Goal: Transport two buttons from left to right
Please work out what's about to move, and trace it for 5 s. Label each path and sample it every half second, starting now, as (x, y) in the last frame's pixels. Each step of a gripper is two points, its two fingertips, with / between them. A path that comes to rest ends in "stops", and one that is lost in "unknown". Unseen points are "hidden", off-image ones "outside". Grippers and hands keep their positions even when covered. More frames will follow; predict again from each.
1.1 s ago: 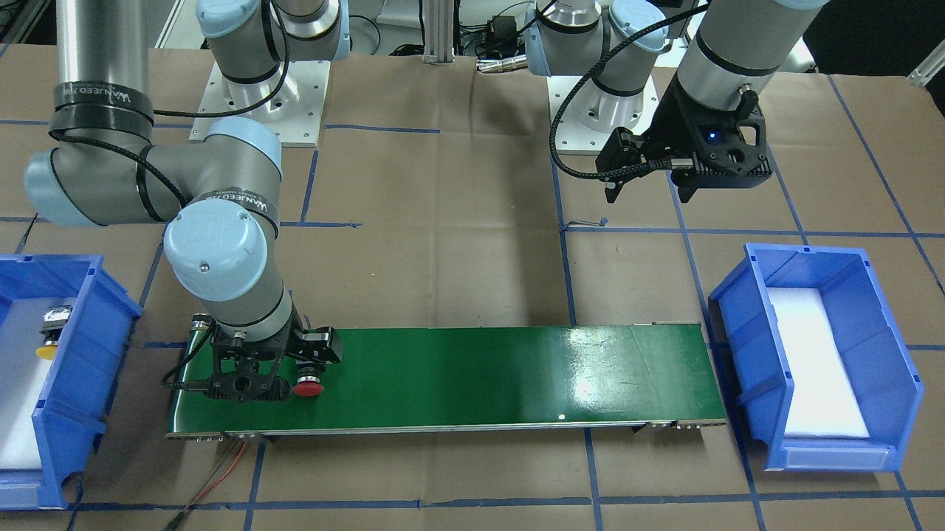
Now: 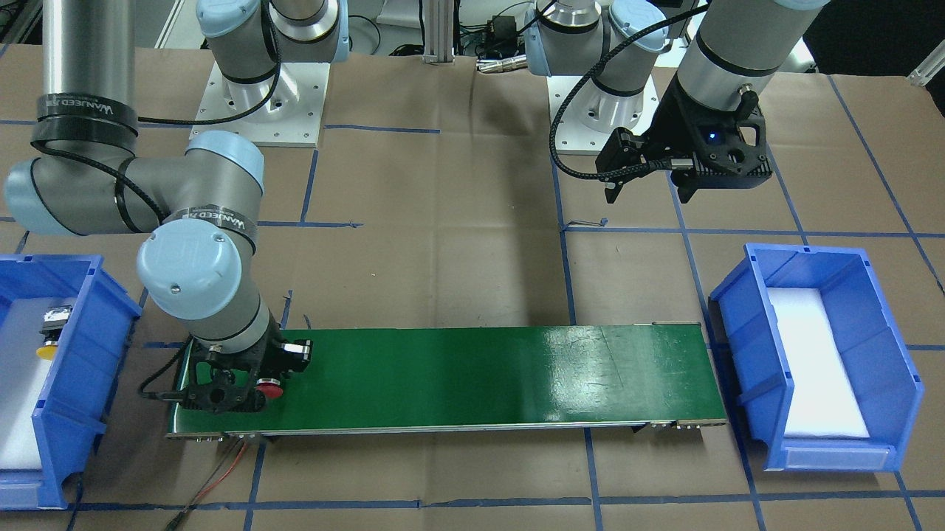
red push button: (270, 382) hidden hidden hidden hidden hidden (22, 404) stops
robot's right gripper: (285, 370)/(256, 369) (116, 382)/(78, 380) outside outside (32, 406)/(1, 408) (40, 405)/(1, 406) (20, 397)/outside outside (170, 282)/(80, 287) (268, 212)/(188, 215) (283, 181)/(207, 184)

